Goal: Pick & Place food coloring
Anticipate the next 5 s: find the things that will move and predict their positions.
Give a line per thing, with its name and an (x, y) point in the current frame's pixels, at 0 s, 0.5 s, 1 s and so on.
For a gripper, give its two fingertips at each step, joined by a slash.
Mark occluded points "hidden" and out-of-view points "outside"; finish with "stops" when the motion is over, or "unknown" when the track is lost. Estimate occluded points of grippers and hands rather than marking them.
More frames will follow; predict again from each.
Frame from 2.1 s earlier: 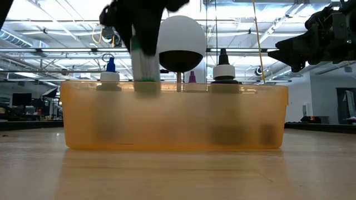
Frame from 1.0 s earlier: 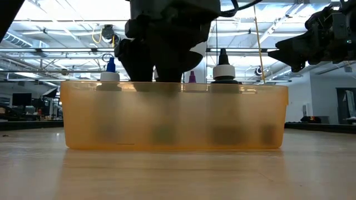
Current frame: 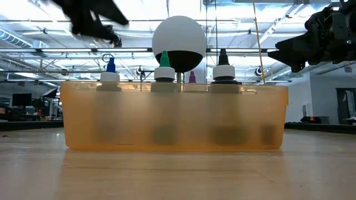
robot's left gripper: (124, 40)/(134, 22) (109, 50)/(106, 28) (89, 24)/outside (91, 26)/(79, 1) (94, 58)/(87, 39) (95, 64)/(90, 48) (96, 56)/(86, 38) (97, 52)/(87, 34) (96, 49)/(85, 30) (96, 54)/(86, 36) (94, 51)/(80, 31)

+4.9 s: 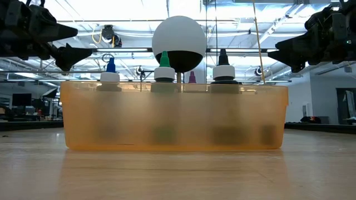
robot's left gripper: (94, 51)/(81, 32) (94, 52)/(82, 34) (94, 56)/(83, 39) (94, 56)/(83, 40) (94, 52)/(83, 36) stops

